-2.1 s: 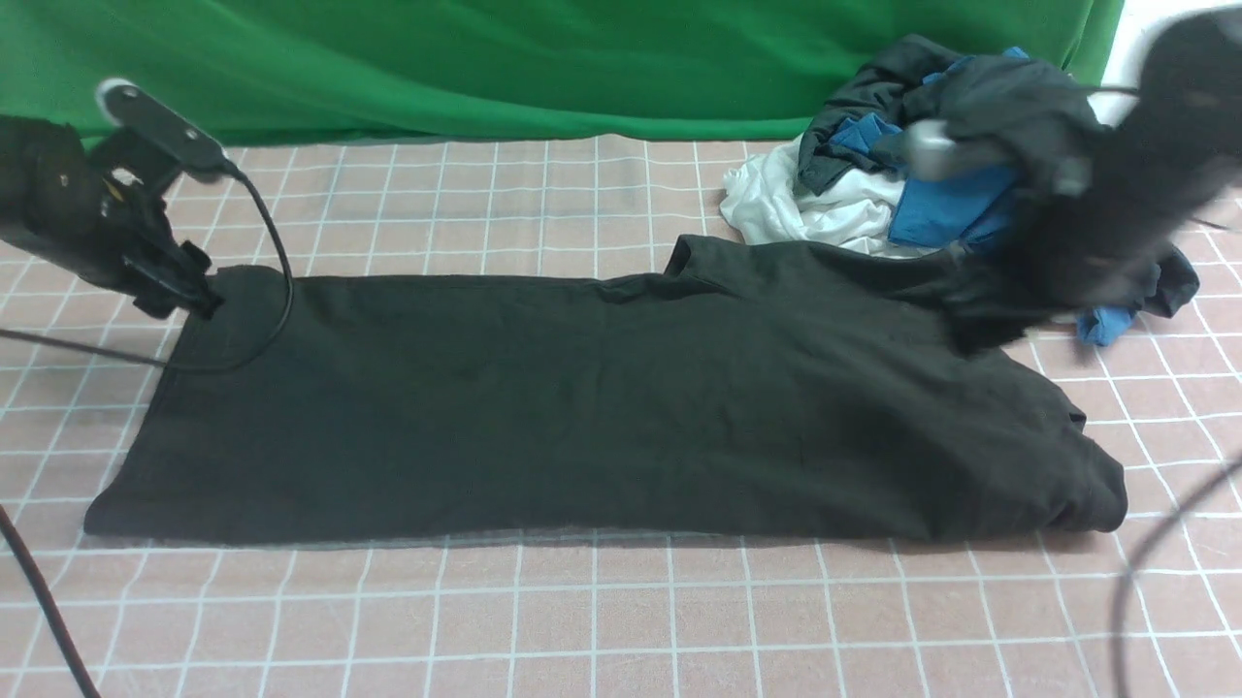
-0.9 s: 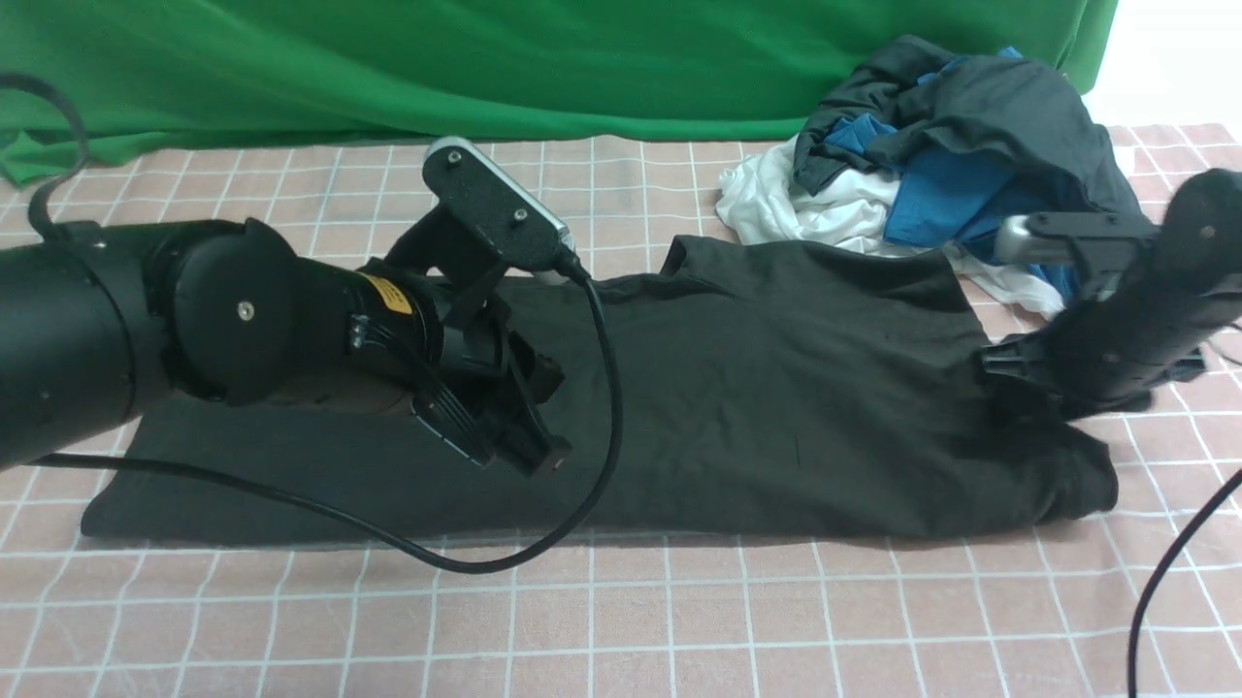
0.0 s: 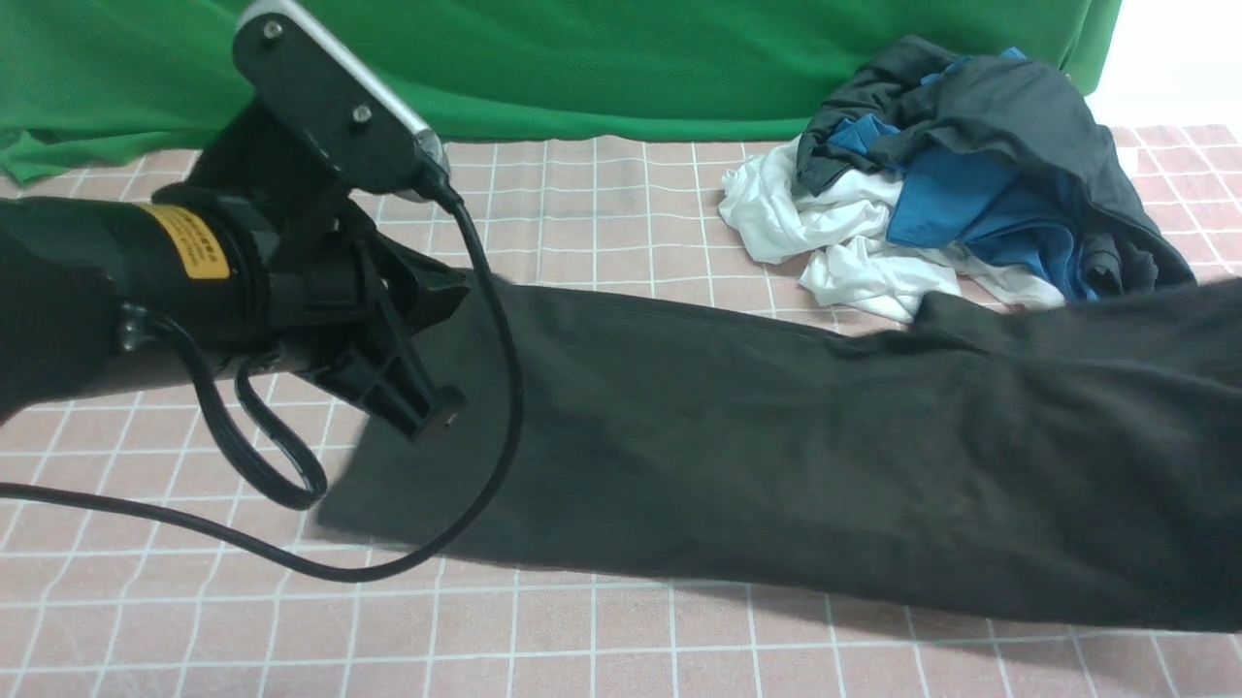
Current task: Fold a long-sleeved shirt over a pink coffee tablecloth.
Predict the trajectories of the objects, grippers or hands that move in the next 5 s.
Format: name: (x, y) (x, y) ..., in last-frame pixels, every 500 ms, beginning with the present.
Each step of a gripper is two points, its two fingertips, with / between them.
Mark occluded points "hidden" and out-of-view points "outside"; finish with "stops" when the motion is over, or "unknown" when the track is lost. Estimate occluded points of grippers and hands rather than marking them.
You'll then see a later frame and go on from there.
dark long-sleeved shirt: (854, 450) (864, 442) (792, 368) (658, 373) (616, 384) (574, 421) (563, 423) (563, 427) (545, 451) stops
robot's left gripper: (442, 296)/(444, 299) (366, 278)/(368, 280) (209, 257)/(212, 259) (147, 214)/(151, 215) (141, 212)/(145, 214) (135, 207)/(139, 209) (221, 252)/(224, 254) (286, 296)/(289, 297) (355, 311)/(358, 312) (403, 502)/(406, 503) (343, 562)/(345, 563)
robot's right gripper: outside outside outside outside (477, 73)/(496, 78) (343, 144)/(430, 158) (704, 178)/(728, 168) (617, 470)/(626, 466) (719, 576)/(728, 571) (820, 367)/(869, 365) (779, 368)/(851, 371)

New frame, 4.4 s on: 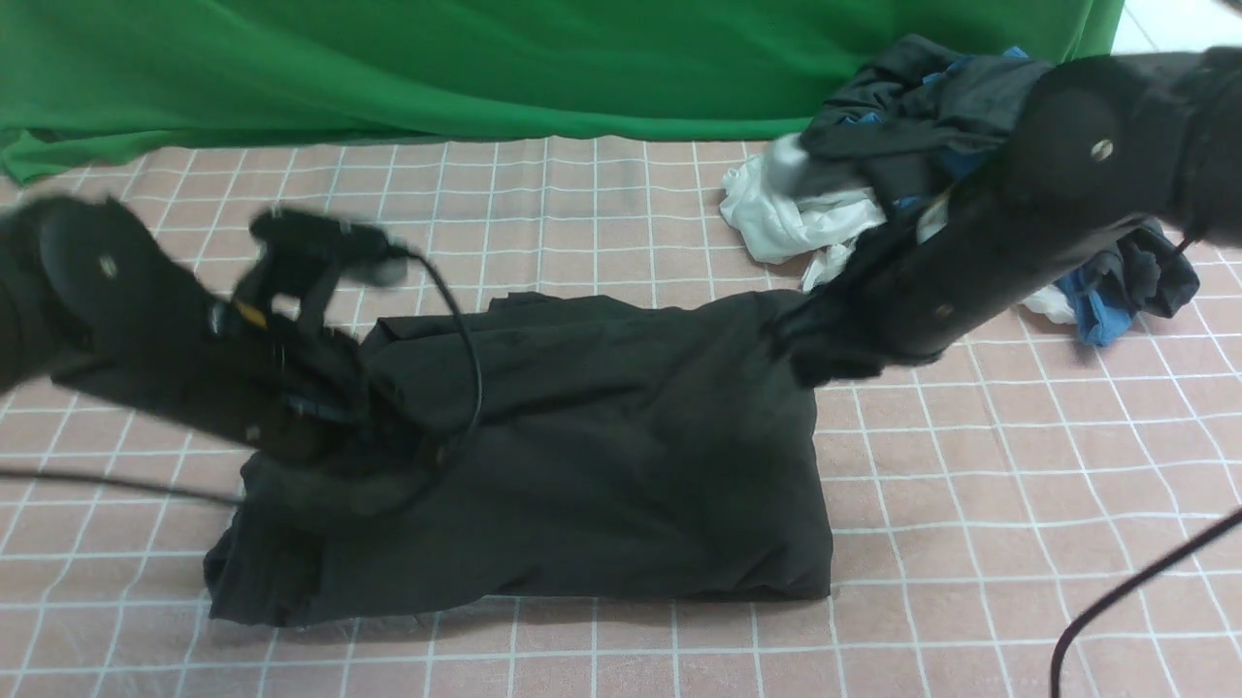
dark long-sleeved shirt: (549, 458) (549, 458) (549, 458) (549, 458) (602, 430) stops
robot's left gripper: (410, 456)/(413, 456) (343, 567)/(345, 568) (328, 451)/(331, 452) (184, 290)/(188, 291) (84, 403)/(88, 404) (79, 405)/(83, 407) outside (76, 423)/(80, 425) stops
robot's right gripper: (808, 378)/(836, 373) (783, 375)/(855, 378) (766, 342)/(837, 349) (767, 363)/(806, 367) (824, 318)/(838, 318) (909, 274)/(940, 269) (1201, 444)/(1219, 441) outside outside outside outside

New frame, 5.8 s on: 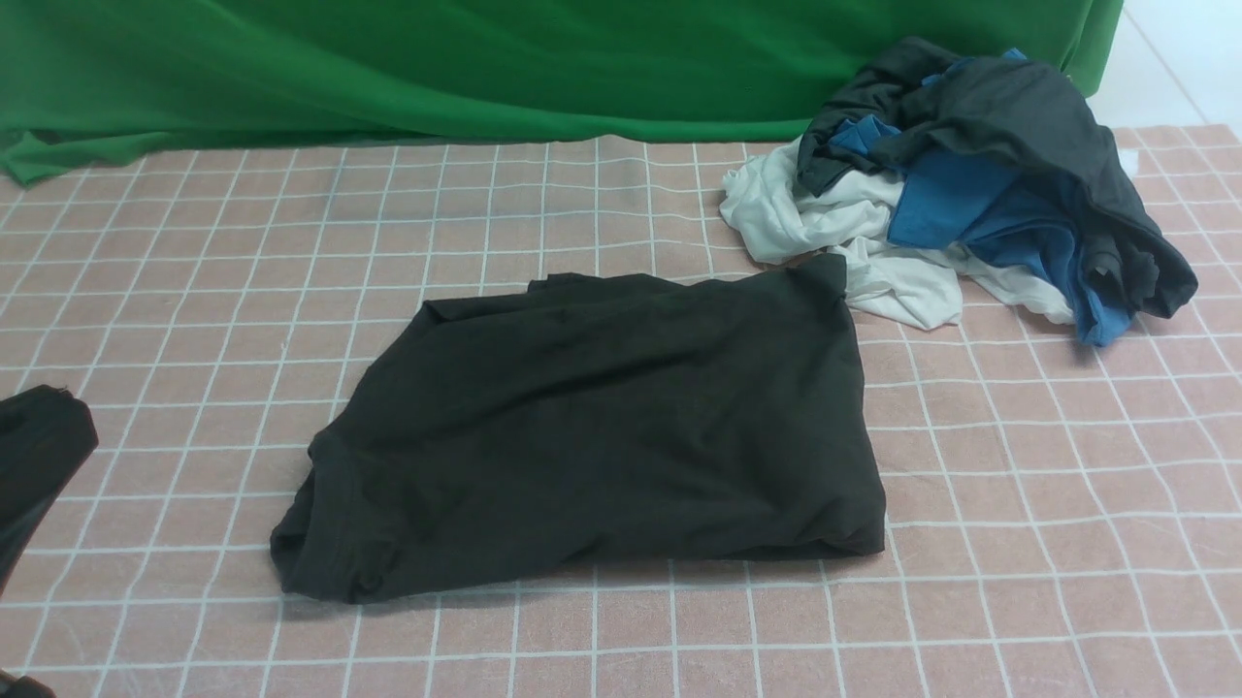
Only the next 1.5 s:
robot's left gripper: (73, 420)/(78, 422) (73, 420)/(78, 422) outside (69, 593)/(73, 594)

